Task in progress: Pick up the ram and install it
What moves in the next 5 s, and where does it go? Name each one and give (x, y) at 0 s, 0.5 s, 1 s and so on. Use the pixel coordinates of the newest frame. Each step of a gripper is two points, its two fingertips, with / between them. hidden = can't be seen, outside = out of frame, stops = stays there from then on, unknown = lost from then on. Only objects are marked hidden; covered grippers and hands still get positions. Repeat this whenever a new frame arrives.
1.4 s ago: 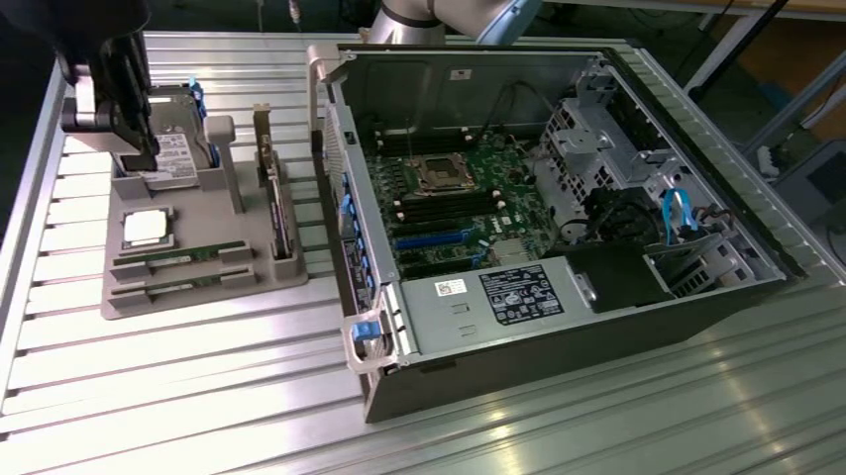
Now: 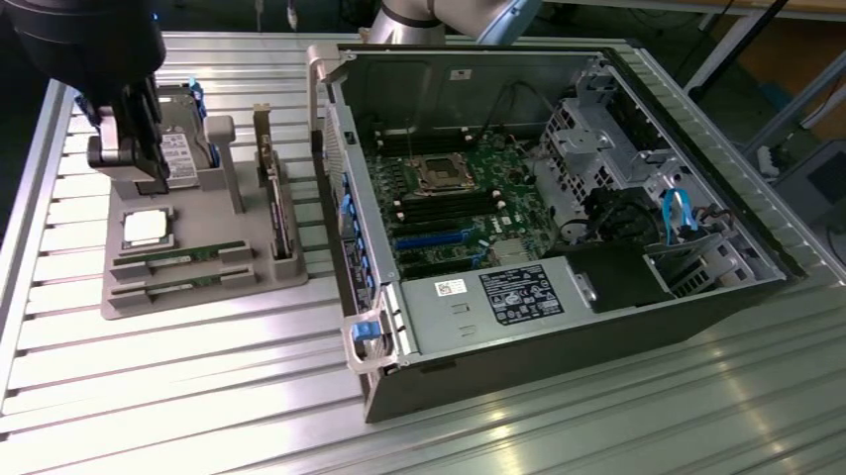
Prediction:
gripper: (123, 191)/(121, 204) (127, 199)/(126, 212) (131, 207)/(130, 220) (134, 213)/(133, 225) (137, 218)/(136, 231) (139, 223)/(138, 235) (141, 227)/(140, 239) (144, 231)/(142, 244) (146, 235)/(145, 248) (149, 241)/(148, 253) (149, 243)/(148, 255)

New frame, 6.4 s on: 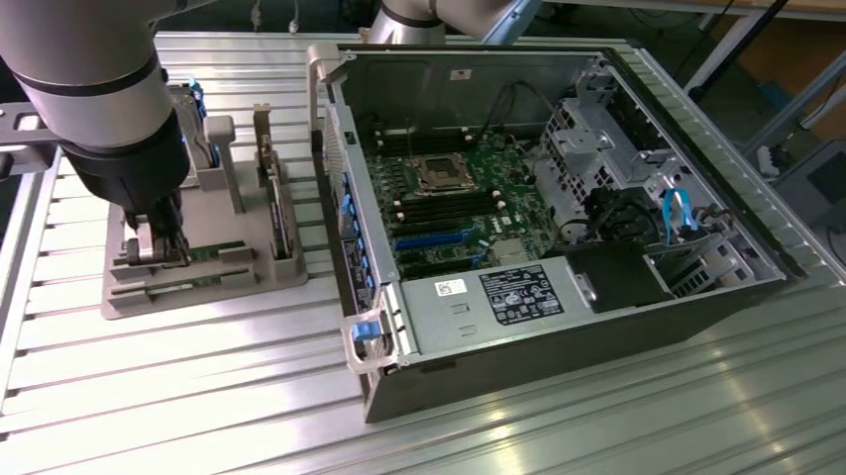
gripper: (147, 262)/(146, 275) (147, 263)/(146, 276) (148, 265)/(147, 278) (151, 269)/(150, 282) (153, 272)/(152, 285) (154, 274)/(153, 287) (155, 276)/(154, 288) (155, 278)/(154, 291) (157, 282)/(156, 294) (158, 283)/(157, 295) (164, 282)/(164, 294)

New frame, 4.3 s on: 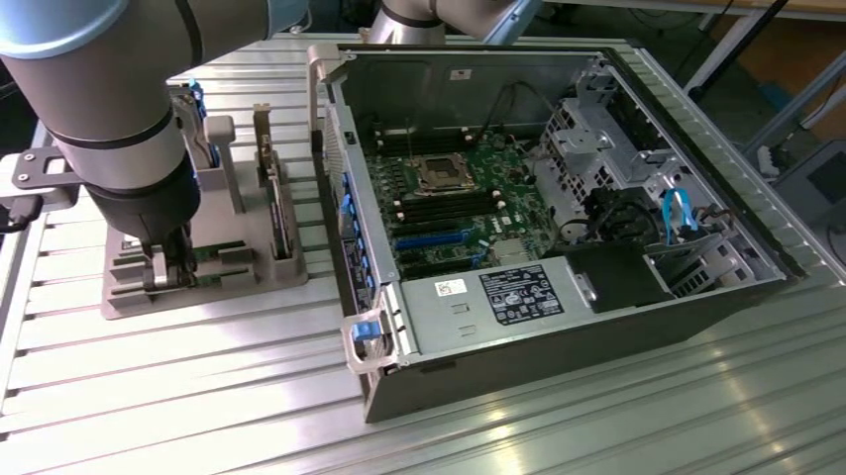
gripper: (158, 283)/(157, 295) (159, 283)/(159, 295) (170, 281)/(169, 294) (171, 281)/(170, 294) stops

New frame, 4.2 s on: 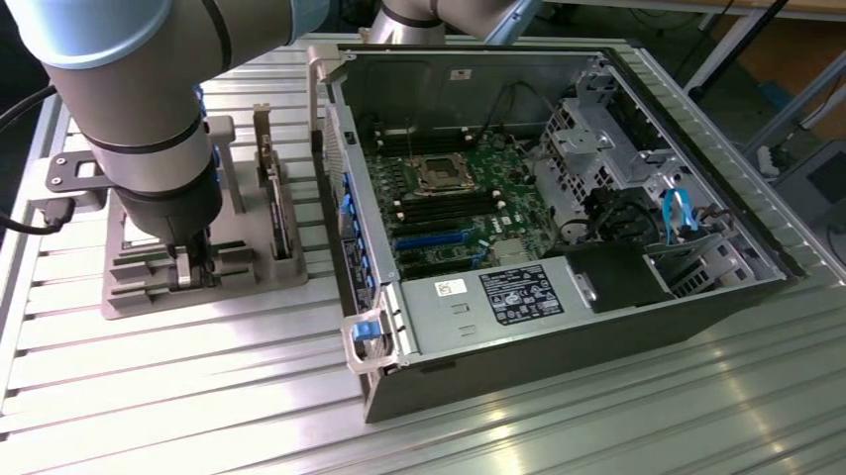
green RAM stick: (184, 285) (184, 285) (184, 285) (184, 285) (184, 285) (183, 284) (182, 284) (180, 280) (177, 274) (173, 268) (168, 261)
gripper: (176, 283)/(176, 295) (176, 283)/(176, 296) (176, 284)/(176, 296) (176, 287)/(176, 292) (176, 289)/(176, 290) (176, 289)/(176, 290) (176, 288)/(176, 290) (174, 285)/(174, 286) (171, 281)/(171, 282) (168, 276)/(168, 278) (162, 266)/(162, 268)

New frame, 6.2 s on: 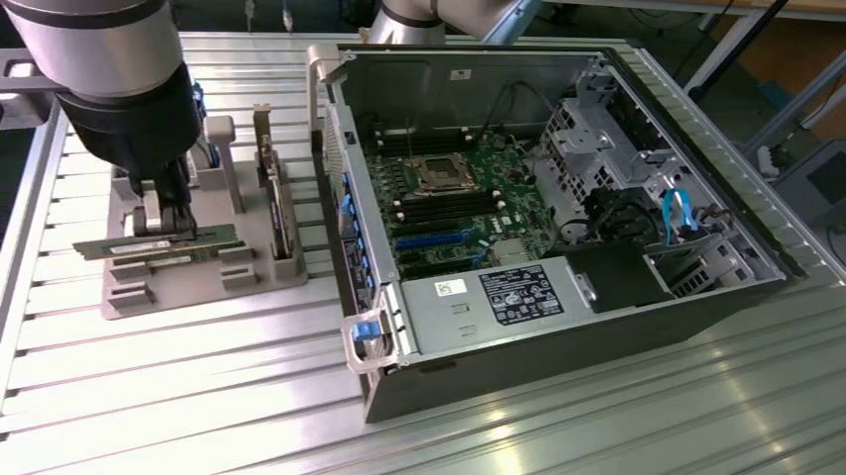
green RAM stick: (156, 243) (150, 234) (146, 227) (143, 222) (141, 218) (137, 212) (134, 206) (131, 200) (128, 194) (124, 188) (120, 181)
gripper: (151, 247)/(151, 248) (146, 239)/(146, 240) (142, 233)/(142, 234) (139, 227)/(139, 229) (136, 223)/(136, 224) (133, 217)/(133, 219) (129, 211)/(129, 212) (126, 205)/(126, 207) (123, 200)/(123, 201) (120, 195)/(120, 197) (116, 189)/(116, 190)

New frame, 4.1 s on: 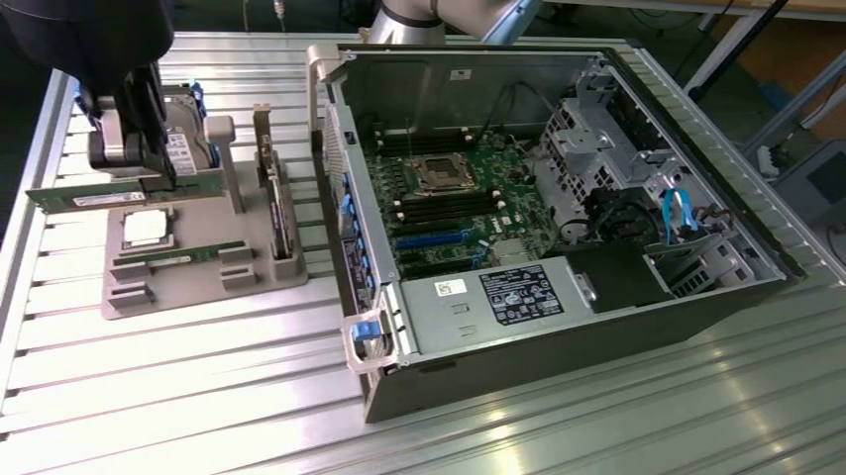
green RAM stick: (127, 193) (123, 186) (119, 180) (115, 174) (111, 167) (114, 165) (120, 164) (127, 164) (147, 163) (170, 161) (196, 160)
gripper: (122, 199)/(122, 200) (119, 194)/(119, 196) (115, 187)/(115, 189) (108, 175)/(108, 177) (106, 171)/(106, 173) (107, 171)/(107, 173) (113, 171)/(113, 173) (124, 170)/(124, 172) (139, 169)/(139, 171) (160, 168)/(160, 169) (191, 166)/(191, 167)

